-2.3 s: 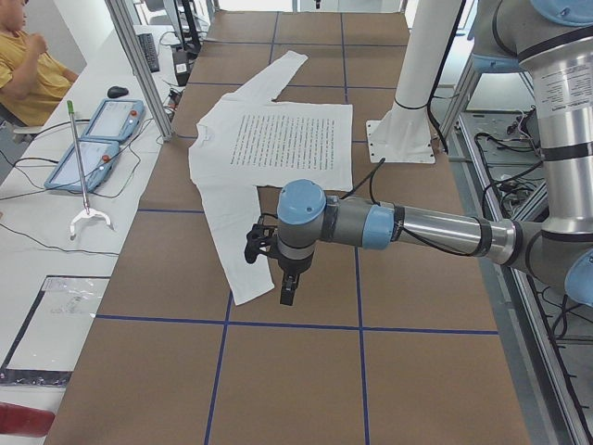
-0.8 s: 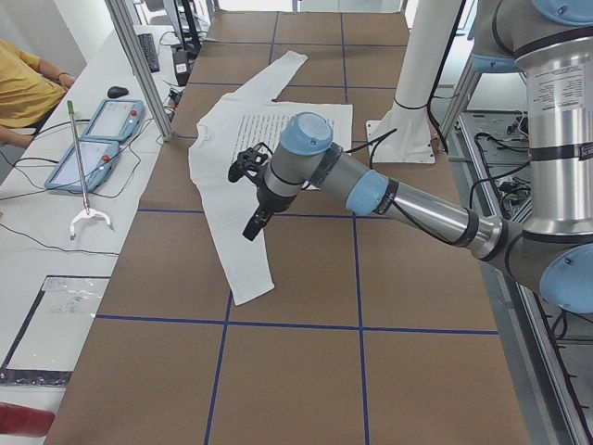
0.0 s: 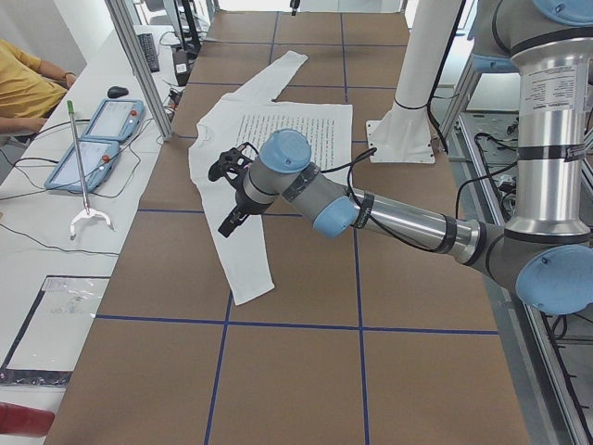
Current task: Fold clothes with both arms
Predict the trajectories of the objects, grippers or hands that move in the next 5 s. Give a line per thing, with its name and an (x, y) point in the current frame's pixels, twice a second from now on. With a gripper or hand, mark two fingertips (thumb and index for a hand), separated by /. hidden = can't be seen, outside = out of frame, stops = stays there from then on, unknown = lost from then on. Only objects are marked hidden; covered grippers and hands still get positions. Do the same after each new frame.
hand on the right: (69, 87)/(76, 83) (73, 82)/(80, 78) (76, 79)/(82, 74) (76, 79)/(82, 74) (76, 79)/(82, 74) (78, 76)/(86, 71) (82, 71)/(91, 66) (85, 67)/(96, 61) (86, 66)/(96, 61) (81, 73)/(90, 69) (76, 80)/(83, 76)
robot's left gripper: (226, 232)/(248, 208) (225, 232)/(247, 209) (226, 233)/(248, 209) (226, 233)/(248, 209) (226, 233)/(248, 209) (226, 233)/(248, 209) (226, 233)/(248, 209) (226, 233)/(248, 209) (226, 234)/(248, 210) (226, 237)/(247, 213) (229, 247)/(248, 222)
robot's right gripper: (293, 17)/(292, 10) (288, 39)/(289, 32) (289, 48)/(290, 42) (288, 51)/(289, 45) (289, 55)/(290, 49) (290, 56)/(290, 51) (290, 57)/(291, 51) (290, 56)/(291, 52) (288, 52)/(288, 52) (280, 37)/(280, 37) (263, 24)/(264, 24)

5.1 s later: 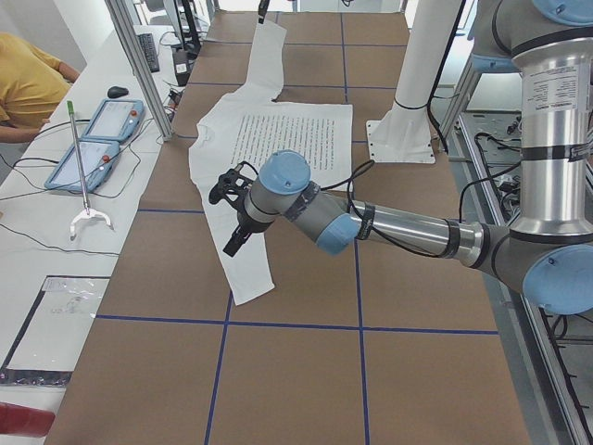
hand on the left: (41, 128)/(46, 131) (39, 126)/(44, 129) (37, 128)/(42, 130) (34, 132)/(39, 134) (32, 136)/(36, 138) outside outside outside outside outside outside
hand on the right: (75, 82)/(82, 78) (76, 80)/(82, 76) (75, 81)/(81, 77) (73, 83)/(79, 80) (70, 86)/(77, 83) (69, 88)/(76, 85) stops
robot's left gripper: (230, 250)/(249, 224) (235, 257)/(254, 230) (240, 262)/(258, 235) (245, 266)/(262, 239) (246, 267)/(263, 240) (243, 265)/(261, 238) (235, 244)/(258, 222) (241, 247)/(263, 228) (241, 271)/(263, 254) (250, 278)/(271, 262) (257, 285)/(278, 270)
robot's right gripper: (261, 24)/(261, 24) (243, 42)/(244, 42) (237, 102)/(238, 102) (252, 140)/(252, 140) (246, 146)/(252, 139) (234, 128)/(245, 117) (234, 91)/(242, 81) (255, 53)/(256, 44) (273, 32)/(271, 23) (282, 25)/(279, 16) (284, 25)/(281, 16)

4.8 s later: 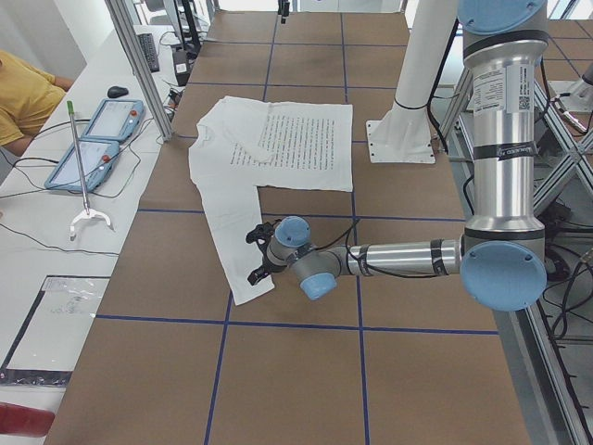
white printed long-sleeve shirt: (261, 163) (261, 163) (261, 163) (262, 162) (263, 159) (265, 155) (267, 151) (269, 147) stops
robot's left gripper: (255, 281)/(276, 267) (259, 291)/(279, 277) (262, 293)/(276, 283) (266, 284)/(267, 283) (257, 254)/(258, 254) (238, 197)/(239, 197) (237, 141)/(237, 140) (249, 98)/(250, 97) (271, 94)/(271, 93) (281, 100)/(282, 99) (285, 107)/(291, 90)

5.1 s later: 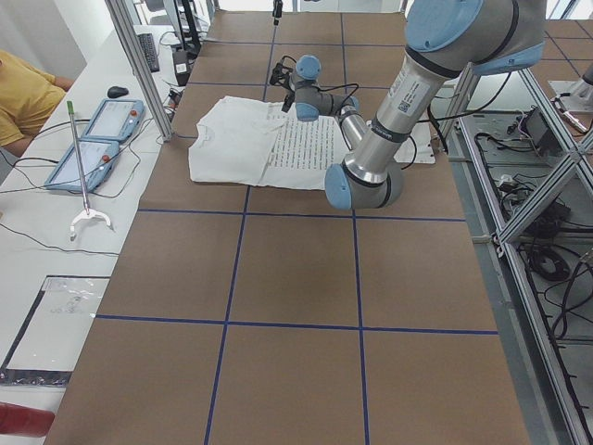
green-handled reacher tool: (82, 172) (82, 172) (82, 172) (82, 172) (82, 172) (82, 172) (82, 172) (81, 169) (81, 163) (90, 159) (98, 155)
hand on the left: outside outside outside outside outside outside outside (61, 101)/(68, 110) (66, 93)/(72, 96) (81, 90)/(86, 96) (96, 87)/(101, 96)
robot's left gripper: (284, 109)/(292, 90) (272, 117)/(284, 101) (254, 137)/(272, 124) (252, 144)/(271, 131) stops
robot's right gripper: (276, 27)/(274, 19) (268, 56)/(269, 47) (263, 90)/(267, 78) (254, 119)/(260, 104) (262, 133)/(267, 118) (261, 133)/(263, 126) (261, 134)/(263, 128) (263, 135)/(264, 130) (264, 131)/(264, 131) (265, 116)/(265, 116) (270, 101)/(270, 101)

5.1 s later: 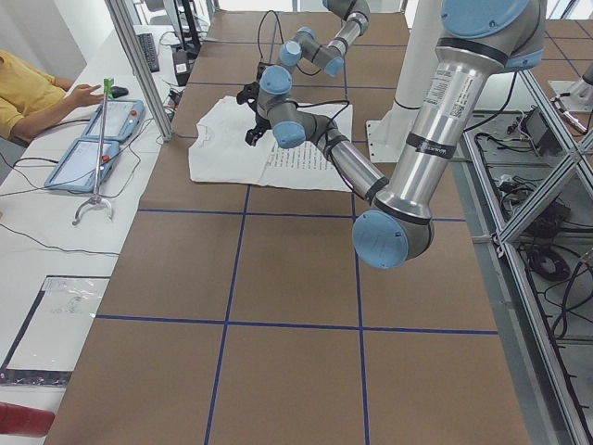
hand on the left: (99, 86)/(104, 95) (104, 86)/(108, 95) (109, 85)/(113, 94) (97, 84)/(102, 91) (85, 82)/(91, 89) (92, 84)/(96, 90) (88, 81)/(94, 86) (84, 78)/(92, 82) (82, 76)/(92, 81) (85, 80)/(95, 83) (88, 84)/(98, 86)
hand on the right: (69, 90)/(75, 87) (69, 90)/(75, 87) (69, 90)/(75, 87) (69, 89)/(75, 87) (69, 89)/(76, 87) (69, 90)/(75, 86) (73, 85)/(82, 80) (77, 80)/(89, 75) (81, 78)/(94, 72) (81, 80)/(97, 75) (81, 83)/(99, 79)
robot's left gripper: (254, 144)/(272, 130) (254, 144)/(271, 129) (270, 147)/(282, 129) (308, 158)/(314, 139) (336, 178)/(338, 159) (348, 189)/(348, 170) (349, 192)/(349, 174) (348, 193)/(349, 177) (348, 192)/(348, 179) (348, 189)/(348, 180) (348, 182)/(348, 181)
robot's right gripper: (271, 100)/(271, 100) (269, 102)/(270, 92) (289, 86)/(292, 75) (320, 85)/(323, 75) (333, 88)/(335, 79) (334, 88)/(336, 79) stops

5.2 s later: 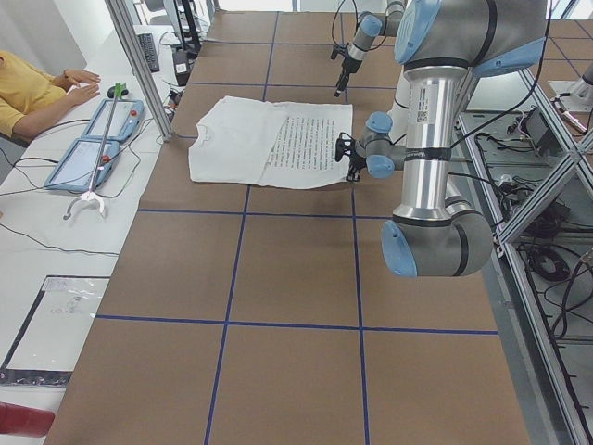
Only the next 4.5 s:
hand on the left: (89, 85)/(99, 87) (89, 85)/(99, 87) (89, 85)/(99, 87) (89, 85)/(99, 87) (89, 85)/(99, 87) (82, 80)/(92, 82) (60, 62)/(69, 66) (42, 52)/(50, 55) (25, 45)/(33, 47) (9, 38)/(15, 39)
robot's left gripper: (348, 179)/(348, 179) (348, 172)/(348, 171) (348, 171)/(348, 171) (348, 171)/(348, 171) (348, 171)/(348, 171) (348, 171)/(348, 170) (349, 165)/(349, 164) (359, 130)/(359, 129) (342, 112)/(343, 111) (299, 116)/(300, 116)
robot's right gripper: (336, 98)/(337, 89) (342, 107)/(344, 98) (343, 109)/(344, 101) (344, 111)/(345, 103) (345, 111)/(346, 105) (346, 109)/(346, 109) (347, 100)/(347, 99) (354, 62)/(354, 62) (341, 53)/(341, 52) (309, 49)/(309, 49)

